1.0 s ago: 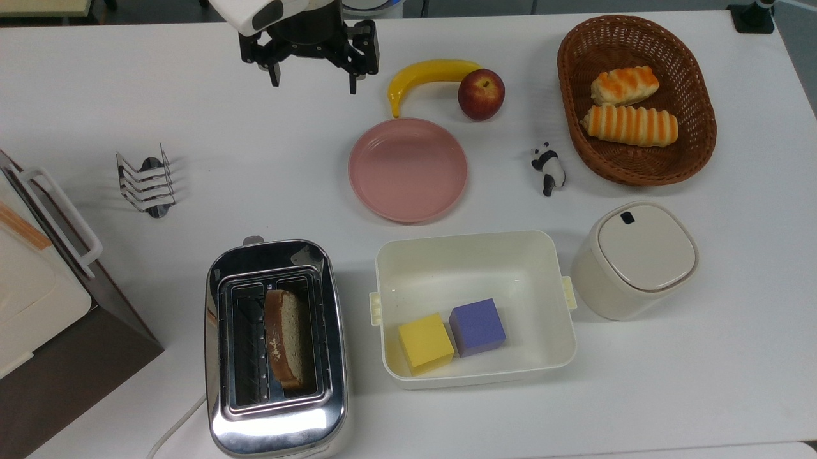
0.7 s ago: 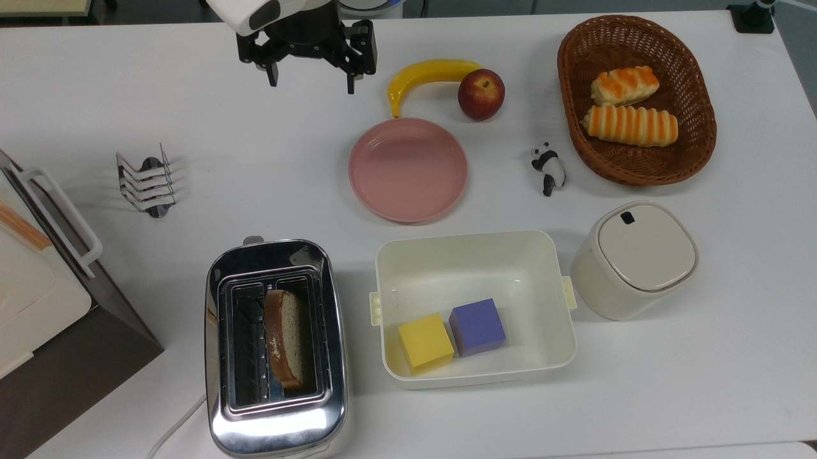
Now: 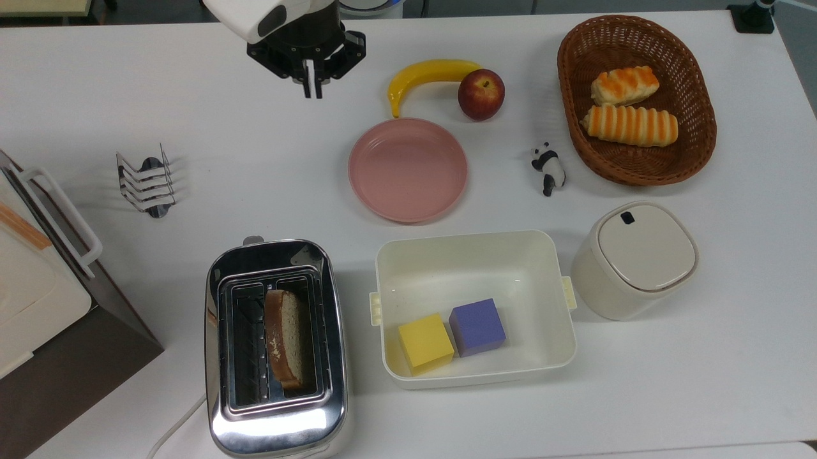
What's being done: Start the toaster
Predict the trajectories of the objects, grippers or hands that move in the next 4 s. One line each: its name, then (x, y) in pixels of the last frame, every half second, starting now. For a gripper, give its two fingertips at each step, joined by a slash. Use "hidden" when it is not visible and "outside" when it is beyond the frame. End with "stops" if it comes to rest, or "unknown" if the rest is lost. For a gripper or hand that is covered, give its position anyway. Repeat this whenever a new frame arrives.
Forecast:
gripper: (308, 94)/(320, 94) (293, 146)/(294, 146) (250, 201)/(251, 201) (251, 255)/(252, 255) (258, 269)/(259, 269) (257, 266)/(258, 266) (281, 200)/(282, 200) (320, 129)/(323, 129) (294, 87)/(336, 89)

